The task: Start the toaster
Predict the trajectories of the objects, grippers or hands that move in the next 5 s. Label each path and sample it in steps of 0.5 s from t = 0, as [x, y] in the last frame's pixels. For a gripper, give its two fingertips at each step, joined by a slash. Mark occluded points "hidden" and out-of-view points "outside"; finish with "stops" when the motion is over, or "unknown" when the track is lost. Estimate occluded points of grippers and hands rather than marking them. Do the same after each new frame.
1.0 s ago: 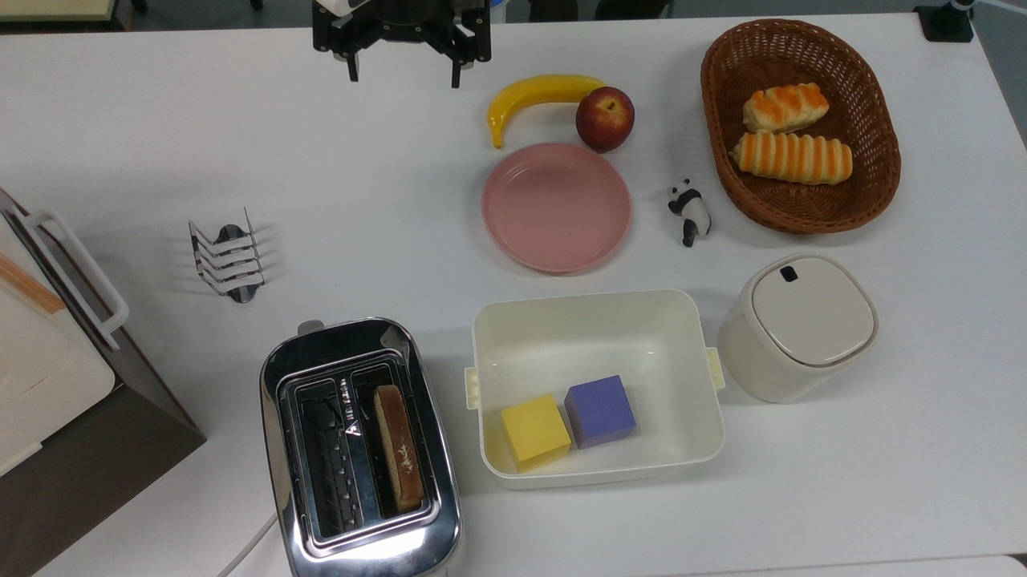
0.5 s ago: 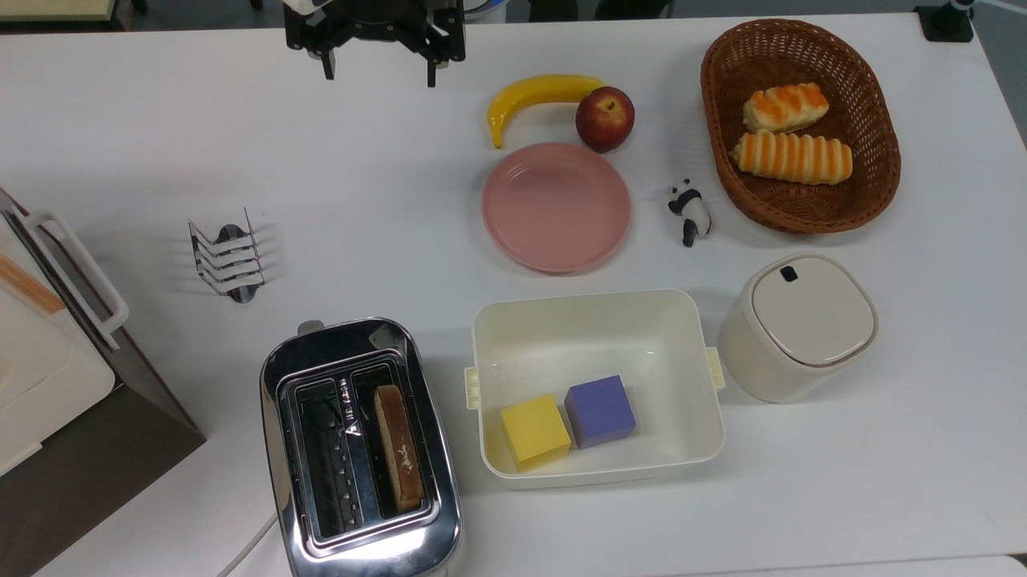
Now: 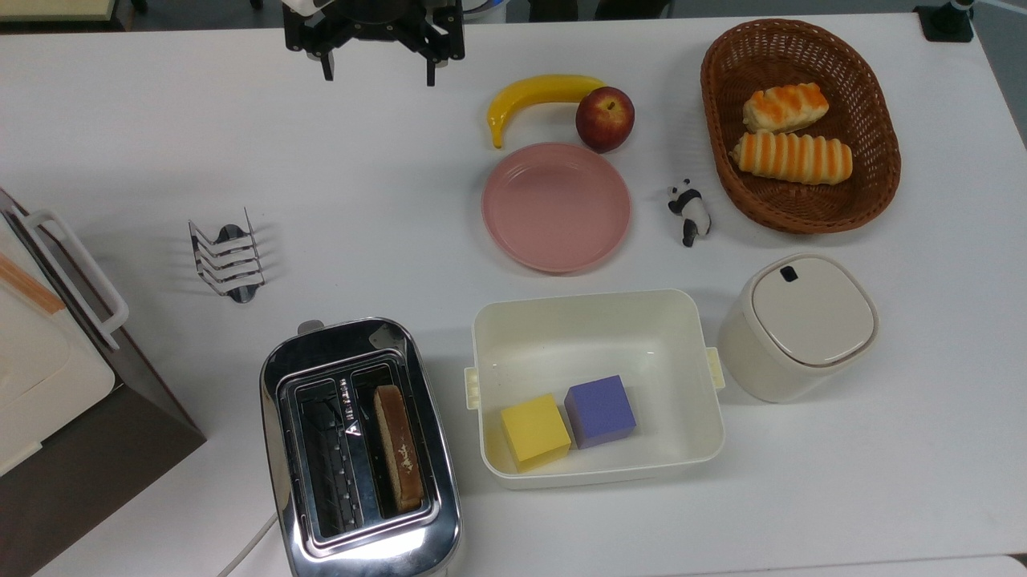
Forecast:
slice of toast: [398, 447] [398, 447] [398, 447] [398, 447] [398, 447] [398, 447] [398, 448] [395, 453] [389, 456] [385, 456] [378, 455]
gripper: [334, 73]/[427, 78] [342, 77]/[428, 80] [398, 87]/[405, 87] [377, 128]/[378, 128] [289, 228]/[290, 228] [293, 296]/[293, 296] [299, 324]/[300, 324] [309, 337]/[310, 337] [316, 350]/[317, 350] [314, 349]/[314, 349] [336, 274]/[337, 274]

